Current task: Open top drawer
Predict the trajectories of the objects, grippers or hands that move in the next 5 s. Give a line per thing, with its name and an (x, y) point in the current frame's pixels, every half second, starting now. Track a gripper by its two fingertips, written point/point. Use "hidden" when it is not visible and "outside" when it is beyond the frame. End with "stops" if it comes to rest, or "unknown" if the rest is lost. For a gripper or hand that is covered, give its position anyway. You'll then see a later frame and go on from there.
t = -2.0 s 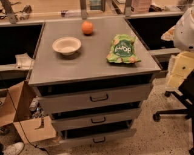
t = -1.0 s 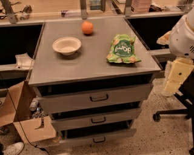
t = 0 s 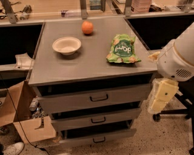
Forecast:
robot gripper with yellow fingers: (148, 57)/(153, 112) (140, 69)/(147, 122) (138, 74)/(147, 127) (130, 83)/(141, 137) (124, 90)/(136, 144) (117, 96)/(126, 146) (112, 97)/(118, 145) (106, 98)/(112, 143) (101, 99)/(106, 142) (100, 97)/(105, 136) (98, 94)/(104, 131)

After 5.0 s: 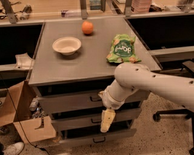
gray drawer with black handle: (95, 93) (95, 93) (95, 94) (95, 96) (96, 97) (96, 98) (96, 98) (96, 99) (97, 103) (97, 106) (97, 106)
robot gripper with yellow fingers: (98, 94)/(104, 131) (96, 96)/(102, 133) (95, 99)/(102, 137) (95, 101)/(103, 140) (96, 103)/(104, 142) (97, 104)/(105, 144) (98, 105)/(106, 145) (97, 106)/(106, 147) (103, 111)/(114, 151) (109, 116)/(123, 154) (111, 118)/(127, 154)

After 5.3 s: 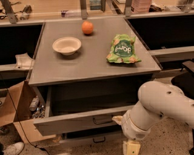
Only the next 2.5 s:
gray drawer with black handle: (97, 106) (97, 106) (97, 106) (97, 106) (98, 109) (99, 114)
robot gripper with yellow fingers: (112, 119)/(129, 154) (113, 114)/(130, 154) (108, 117)/(124, 154) (104, 118)/(119, 154) (106, 123)/(123, 154) (110, 130)/(131, 154)

